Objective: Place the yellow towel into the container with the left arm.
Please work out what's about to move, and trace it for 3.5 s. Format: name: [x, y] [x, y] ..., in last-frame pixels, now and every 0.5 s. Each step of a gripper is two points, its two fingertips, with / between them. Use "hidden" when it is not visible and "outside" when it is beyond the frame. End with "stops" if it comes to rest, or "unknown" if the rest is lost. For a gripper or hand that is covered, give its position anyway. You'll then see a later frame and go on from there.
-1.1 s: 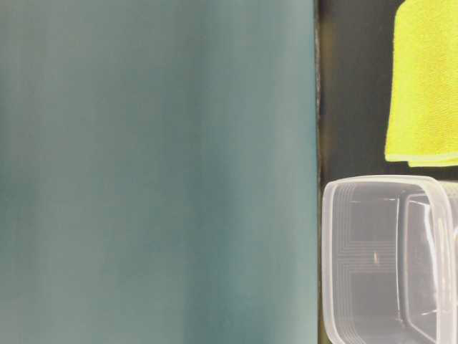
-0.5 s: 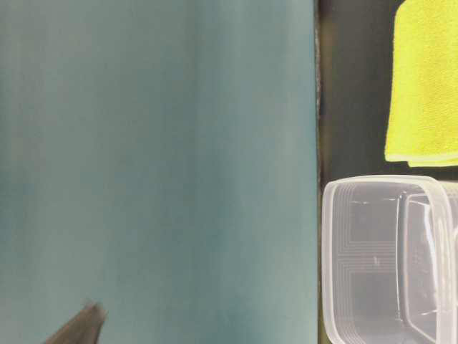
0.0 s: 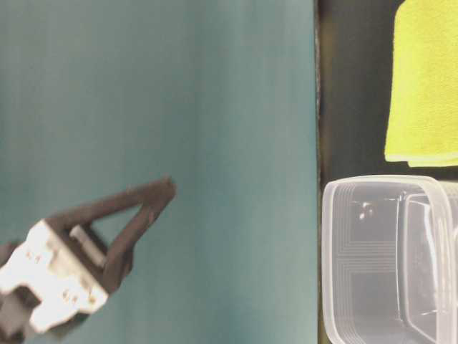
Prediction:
yellow towel: [427, 83] [427, 83] [427, 83] [378, 77] [300, 179] [302, 245] [352, 253] [402, 261]
black robot gripper: [174, 190]/[169, 181] [341, 112]/[338, 103] [449, 68]/[448, 56] [363, 59]/[361, 49] [263, 182]/[259, 176] [243, 265]/[235, 256] [252, 276]/[241, 263] [261, 288]/[247, 270]

